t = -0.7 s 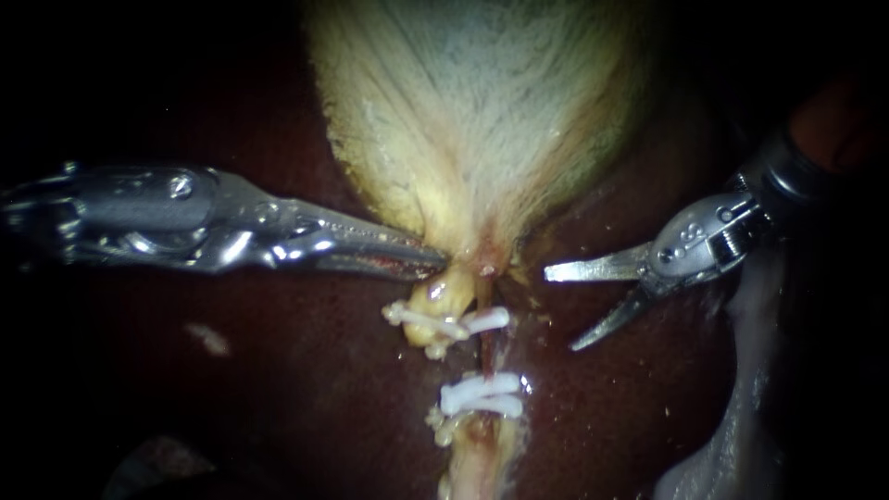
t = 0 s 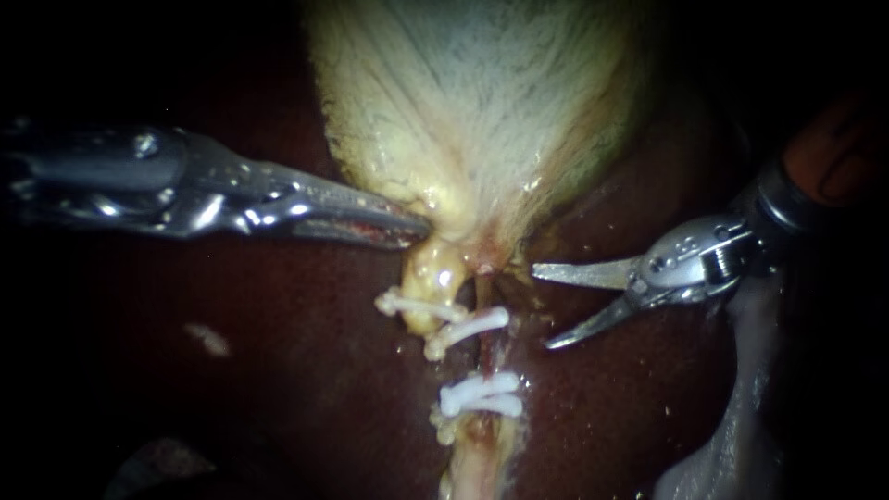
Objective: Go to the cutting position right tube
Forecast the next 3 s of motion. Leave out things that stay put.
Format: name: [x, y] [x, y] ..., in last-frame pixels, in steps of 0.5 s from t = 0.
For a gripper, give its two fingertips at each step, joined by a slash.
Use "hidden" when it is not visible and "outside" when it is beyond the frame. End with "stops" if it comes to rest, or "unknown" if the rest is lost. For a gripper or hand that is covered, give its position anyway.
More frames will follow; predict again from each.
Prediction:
yellow clipped duct stump: [432, 287] [411, 261] stops
thin red tube with white clips: [486, 340] [468, 333] stops
left gripper: [431, 225]/[424, 239] [411, 201]/[404, 214] stops
right gripper: [532, 271]/[546, 346] [501, 299]/[510, 372] [484, 312]/[487, 378] [470, 323]/[467, 384] [463, 328]/[457, 387] [459, 330]/[449, 380] [451, 334]/[448, 378]

